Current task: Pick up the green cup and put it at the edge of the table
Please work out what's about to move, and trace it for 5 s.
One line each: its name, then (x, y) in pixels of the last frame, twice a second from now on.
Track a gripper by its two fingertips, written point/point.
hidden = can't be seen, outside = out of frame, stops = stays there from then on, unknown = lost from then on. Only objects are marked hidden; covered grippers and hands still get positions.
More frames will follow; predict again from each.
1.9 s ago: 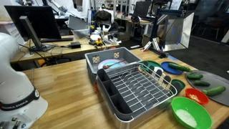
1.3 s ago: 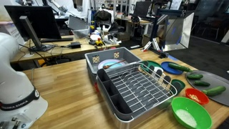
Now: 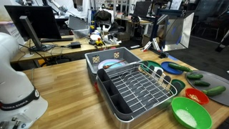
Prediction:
dark green cup: (177, 87) (177, 87) (177, 87) (177, 87) (177, 87) (177, 87) (177, 86) (177, 81) (177, 76) (178, 76) (181, 84)
gripper: (220, 48)/(217, 51) (213, 49)/(211, 53) (193, 61)/(193, 65) (185, 66)/(186, 70) (184, 68)/(185, 72) (180, 79)/(180, 83) (176, 81)/(177, 85) (175, 83)/(175, 85) (176, 79)/(176, 79) (178, 69)/(178, 69) (183, 69)/(183, 70)

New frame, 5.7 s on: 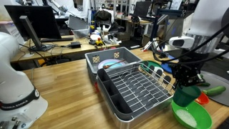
dark green cup: (186, 96) (189, 102) (186, 108) (180, 115) hidden hidden hidden hidden hidden hidden hidden
gripper: (177, 89)/(178, 90) (179, 96)/(180, 97) (177, 98)/(178, 99) (163, 117)/(164, 118) outside outside outside outside outside outside outside

